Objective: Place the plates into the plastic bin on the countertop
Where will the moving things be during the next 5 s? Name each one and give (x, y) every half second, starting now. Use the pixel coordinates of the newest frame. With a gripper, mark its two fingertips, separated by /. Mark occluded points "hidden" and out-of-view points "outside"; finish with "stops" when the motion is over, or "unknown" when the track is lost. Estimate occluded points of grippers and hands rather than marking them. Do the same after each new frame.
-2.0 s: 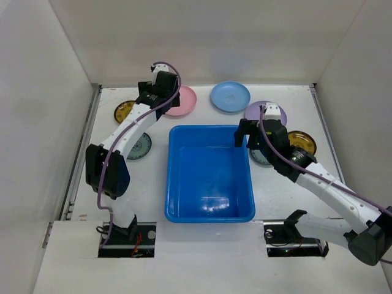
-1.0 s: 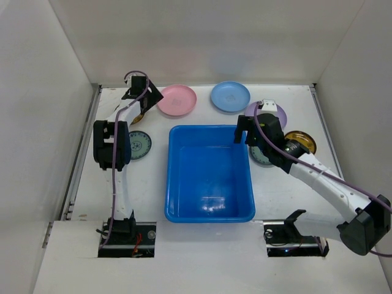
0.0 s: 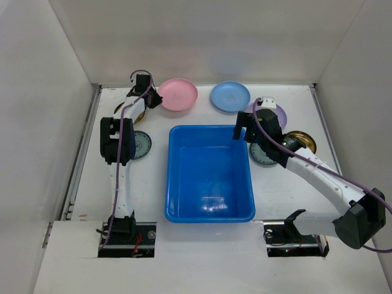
pink plate: (178, 94) (195, 72) (206, 165) (207, 169) (207, 172) (208, 173) (208, 173) (208, 173) (208, 173) (208, 173) hidden
purple plate: (266, 118) (266, 118) (266, 118) (266, 118) (266, 118) (266, 116) (259, 104) (229, 96) (207, 162) (207, 177) (208, 173)
robot's left gripper: (160, 101)/(161, 101) (168, 77)/(168, 76) (184, 157)/(185, 157) (186, 159)/(194, 161) (181, 132)/(203, 136) (151, 117)/(175, 114) (139, 128)/(162, 122) (138, 132)/(158, 122) (133, 137)/(152, 124) (132, 145)/(149, 131) (132, 142)/(150, 128)
robot's right gripper: (236, 129)/(257, 130) (262, 123)/(281, 131) (273, 116)/(289, 129) (280, 107)/(295, 119) (285, 114)/(294, 121) (283, 121)/(286, 123) (285, 115)/(285, 115) (248, 96)/(248, 96) (229, 154)/(229, 154) (226, 166)/(229, 165) (221, 132)/(239, 129)

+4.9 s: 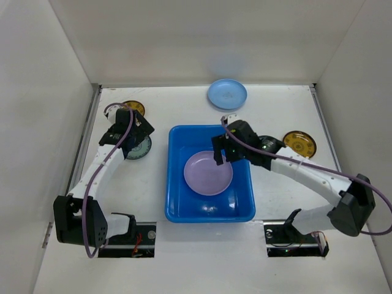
light blue plate: (227, 94) (227, 94) (226, 92) (225, 90) (219, 75) (203, 134) (211, 164) (208, 172) stops
robot's left gripper: (132, 143)/(149, 129) (134, 141)/(151, 128) (132, 142)/(149, 128) (126, 146)/(143, 132) (123, 153)/(139, 137) (122, 157)/(137, 141) (122, 163)/(134, 145) (124, 165)/(135, 147) (130, 169)/(135, 156) (132, 162)/(134, 152) (134, 155)/(134, 155)
robot's right gripper: (216, 156)/(233, 150) (242, 95)/(256, 100) (241, 98)/(249, 106) (240, 102)/(240, 102) (235, 89)/(235, 89) (222, 115)/(222, 115) (232, 159)/(233, 159) (225, 164)/(242, 160) (229, 154)/(247, 150) (234, 153)/(252, 149) (237, 153)/(255, 150)

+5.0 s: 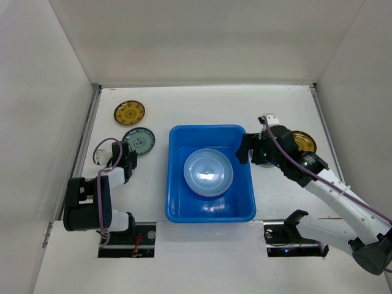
green patterned plate: (138, 142) (150, 133) (178, 124) (201, 167) (208, 175) stops
yellow patterned plate: (129, 113) (129, 113) (129, 113) (129, 113) (129, 113) (129, 113) (129, 113) (130, 112) (129, 107) (146, 75) (199, 109)
robot's left gripper: (135, 155)/(135, 154) (134, 142)/(134, 142) (170, 133)/(171, 133) (187, 162)/(188, 162) (184, 150)/(201, 152) (124, 125)/(137, 110) (129, 139)/(132, 123) (130, 126)/(130, 113) (128, 120)/(128, 119) (142, 89)/(142, 88) (186, 117)/(186, 116)
robot's right gripper: (237, 153)/(255, 150) (241, 147)/(259, 146) (248, 137)/(266, 138) (248, 137)/(266, 138) (248, 137)/(266, 138) (247, 136)/(265, 137) (252, 134)/(270, 136) (257, 130)/(275, 133) (258, 128)/(276, 132) (261, 127)/(278, 131) (271, 123)/(287, 130)

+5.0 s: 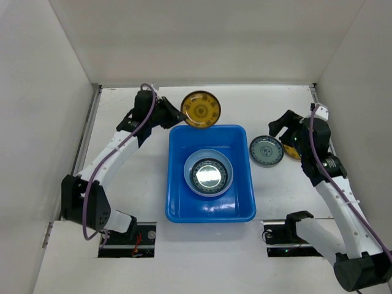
yellow patterned plate: (201, 110) (210, 163) (210, 176) stops
green patterned plate: (266, 150) (266, 150) (266, 150) (266, 150) (266, 150) (266, 148) (264, 144) (268, 102) (219, 143) (215, 169) (213, 176)
robot's left gripper: (186, 117)/(186, 117) (196, 163)/(196, 163) (190, 169)/(196, 171) (184, 150)/(208, 156) (145, 142)/(169, 140) (142, 147)/(165, 144) (139, 150)/(163, 146) (141, 154)/(164, 150) (141, 153)/(163, 148) (144, 156)/(165, 151) (144, 157)/(165, 151)
robot's right gripper: (271, 123)/(287, 130) (270, 127)/(286, 135) (270, 130)/(285, 137) (275, 141)/(286, 154) (268, 161)/(274, 175) (268, 158)/(270, 168) (267, 158)/(267, 158) (274, 116)/(274, 116) (235, 150)/(235, 150) (230, 174)/(230, 174) (219, 170)/(232, 172)

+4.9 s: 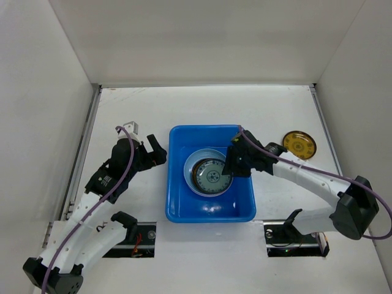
yellow patterned plate: (299, 145) hidden (299, 145) (299, 145) (292, 134) (270, 100) (232, 127) (214, 166) (215, 173) (213, 175) (212, 176)
robot's left gripper: (144, 157)/(165, 151) (144, 158)/(166, 153) (147, 159)/(168, 154) (146, 160)/(167, 154) (144, 160)/(165, 154) (142, 163)/(163, 156) (138, 164)/(159, 156) (138, 164)/(159, 156) (137, 165)/(158, 157) stops
robot's right gripper: (223, 173)/(233, 175) (242, 129)/(255, 137) (292, 151)/(294, 164) (292, 148)/(292, 159) (291, 148)/(291, 148) (276, 116)/(276, 116) (235, 129)/(235, 129) (230, 175)/(230, 175) (230, 180)/(230, 180) (217, 172)/(231, 174) (218, 177)/(237, 176)

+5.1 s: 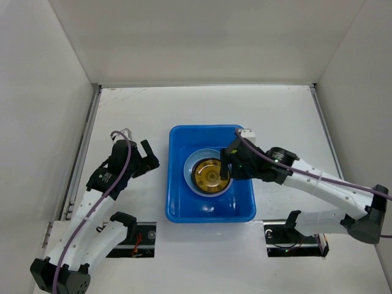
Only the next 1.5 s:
robot's left gripper: (136, 168)/(157, 160) (116, 168)/(138, 157) (95, 175)/(117, 159) (93, 175)/(115, 159)
robot's right gripper: (221, 173)/(242, 171) (293, 136)/(318, 146) (313, 146)/(338, 159) (323, 150)/(348, 165)

